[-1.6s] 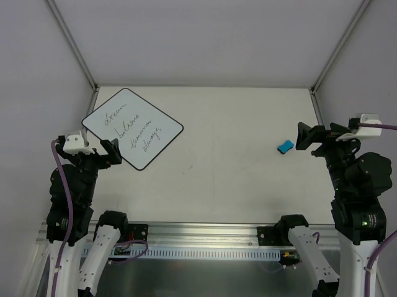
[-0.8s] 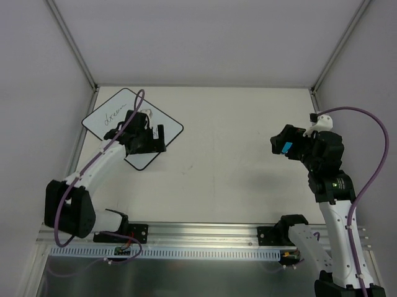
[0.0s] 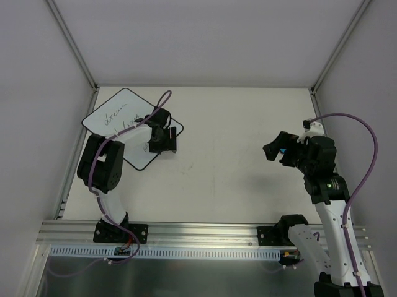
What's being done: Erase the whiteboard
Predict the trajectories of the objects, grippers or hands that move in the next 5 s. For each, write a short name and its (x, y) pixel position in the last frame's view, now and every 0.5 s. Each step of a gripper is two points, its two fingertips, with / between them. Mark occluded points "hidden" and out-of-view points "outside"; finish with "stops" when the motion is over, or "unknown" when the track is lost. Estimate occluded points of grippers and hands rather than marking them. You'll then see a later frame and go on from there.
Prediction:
black-rimmed whiteboard: (133, 128) (133, 128) (133, 128) (142, 134) (184, 165) (195, 172) stops
blue eraser: (285, 147) hidden hidden hidden hidden (285, 147) (285, 147) (285, 147) (280, 148) (254, 153) (227, 158)
robot's left gripper: (162, 152)/(175, 151) (168, 155)/(180, 155) (158, 147)/(169, 147) (173, 152)/(176, 152) (232, 178)/(233, 178) (224, 163)/(242, 165) (159, 143)/(179, 140) (137, 156)/(157, 151) (135, 159)/(155, 154) (136, 171)/(154, 166) (140, 177)/(150, 174)
robot's right gripper: (265, 146)/(285, 150) (264, 149)/(284, 153) (263, 150)/(283, 153) (264, 150)/(283, 153) (264, 151)/(284, 154) (275, 148)/(296, 157) (285, 140)/(301, 153) (282, 141)/(292, 150) (285, 144)/(290, 148) (261, 140)/(267, 142) (224, 154)/(230, 154)

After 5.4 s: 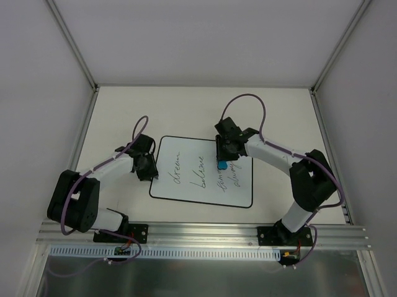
black-rimmed whiteboard: (203, 171) (214, 169) (216, 168) (218, 166) (220, 163) stops
blue eraser: (222, 163) (214, 167) (197, 170) (189, 163) (196, 151) (197, 163) (199, 168) (204, 171) (210, 173) (188, 173) (191, 169)
robot's left gripper: (153, 179)/(157, 178) (165, 181)/(167, 180) (168, 180)/(170, 180) (171, 180)/(172, 180) stops
robot's right gripper: (219, 159)/(225, 159) (211, 165)/(217, 164) (193, 169)/(199, 167) (186, 160)/(192, 159) (193, 149)/(199, 149) (197, 162)/(203, 161) (192, 167)/(197, 166) (196, 168)/(202, 168) (205, 170)/(211, 170) (185, 170)/(191, 170) (190, 165)/(196, 165)

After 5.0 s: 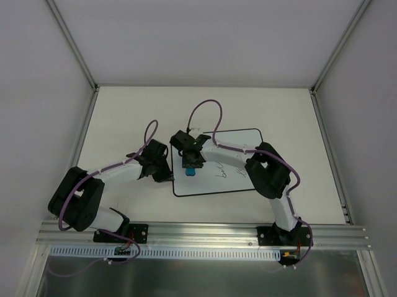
blue eraser: (190, 169) (207, 160) (232, 149) (204, 152) (231, 160) (208, 166) (240, 173) (198, 173) (226, 173) (226, 176) (210, 177)
robot's right gripper: (189, 166)/(195, 166) (206, 157)/(212, 158) (230, 146)/(235, 148) (203, 149)/(209, 150) (239, 158)/(244, 159) (197, 164)/(202, 164) (238, 169)/(244, 171) (195, 170)/(201, 170) (224, 169)/(229, 171) (223, 173)/(229, 173) (199, 177)/(205, 177)

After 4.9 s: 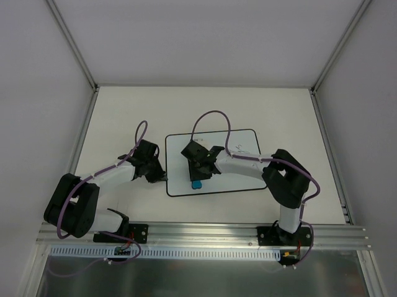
blue eraser: (196, 182) (248, 166) (230, 152) (237, 152) (244, 153) (249, 153) (246, 160) (241, 165) (226, 168) (244, 163) (281, 154)
robot's right gripper: (193, 179)/(199, 178) (247, 162)/(252, 164) (229, 149)/(234, 151) (244, 140)/(249, 143) (234, 142)/(239, 145) (250, 150)/(254, 153) (232, 154)/(237, 156) (250, 166)/(254, 169) (209, 166)/(215, 167) (248, 164)/(253, 167) (296, 142)/(300, 146)

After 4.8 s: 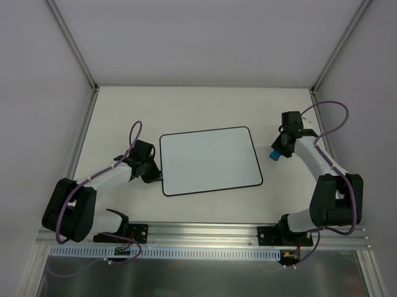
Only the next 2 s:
blue eraser: (276, 154) (289, 153) (296, 150) stops
robot's left gripper: (162, 178)/(162, 178) (161, 178)/(161, 178) (158, 179)/(160, 178) (142, 145)/(162, 140) (87, 103)/(117, 100)
robot's right gripper: (277, 149)/(282, 152) (298, 148)/(302, 152) (294, 144)/(307, 154) (309, 115)/(328, 128) (323, 99)/(354, 106)

